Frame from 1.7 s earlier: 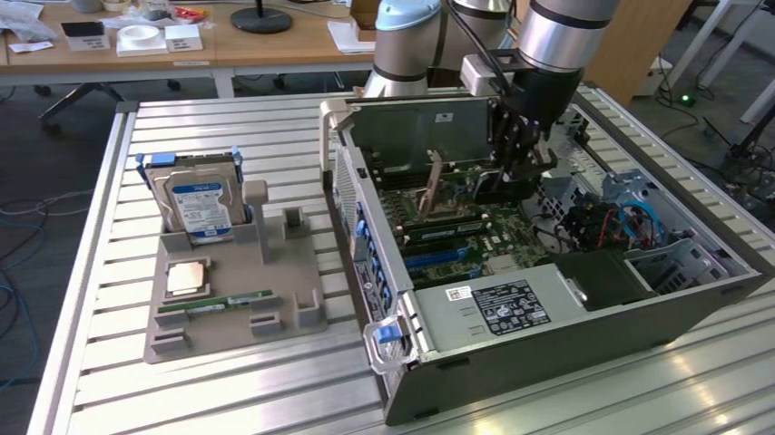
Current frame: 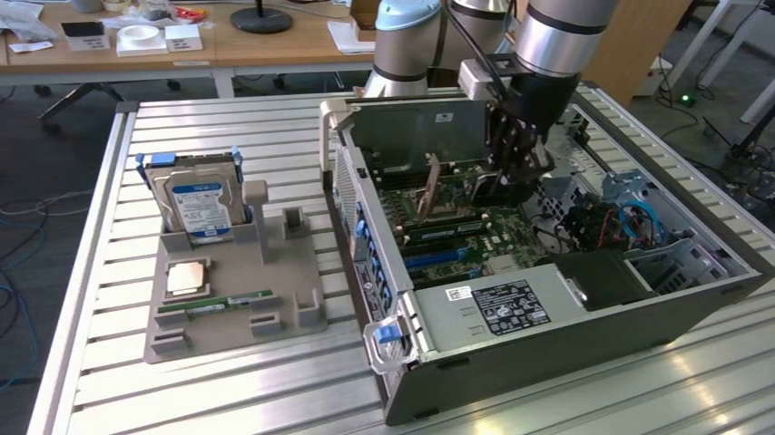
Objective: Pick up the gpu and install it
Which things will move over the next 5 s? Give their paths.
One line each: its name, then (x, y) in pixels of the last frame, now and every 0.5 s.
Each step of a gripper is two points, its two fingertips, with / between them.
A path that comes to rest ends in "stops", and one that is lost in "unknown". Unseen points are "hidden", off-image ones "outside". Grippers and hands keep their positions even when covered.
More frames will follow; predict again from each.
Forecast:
graphics card with metal bracket: (482, 190) (481, 190) (481, 191) (480, 193) (478, 195) (478, 198) (477, 200) stops
robot gripper: (505, 184)/(501, 175) (504, 185)/(500, 176) (504, 185)/(500, 176) (502, 187)/(498, 179) (500, 190)/(496, 182) (499, 193)/(495, 185) (497, 195)/(494, 186) stops

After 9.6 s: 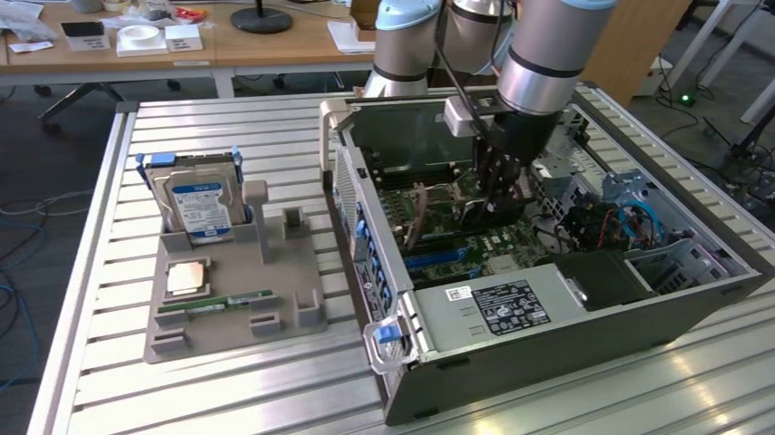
graphics card with metal bracket: (470, 214) (468, 215) (467, 215) (466, 215) (465, 217) (463, 220) (462, 222) (461, 224) (458, 225) stops
robot gripper: (490, 210)/(487, 202) (489, 210)/(485, 202) (488, 211)/(484, 202) (487, 211)/(483, 203) (485, 214)/(481, 205) (482, 216)/(478, 208) (481, 218)/(478, 210) (481, 220)/(477, 212) (478, 221)/(475, 213) stops

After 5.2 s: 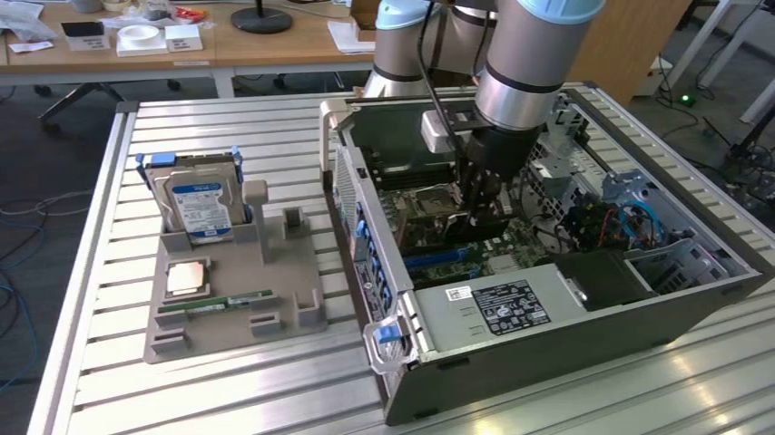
graphics card with metal bracket: (452, 228) (449, 230) (447, 231) (445, 232) (443, 233) (441, 235) (439, 236) stops
robot gripper: (472, 225)/(469, 216) (469, 226)/(466, 218) (466, 228)/(463, 219) (464, 229)/(461, 220) (463, 230)/(459, 221) (460, 231)/(456, 223) (457, 233)/(454, 224) stops

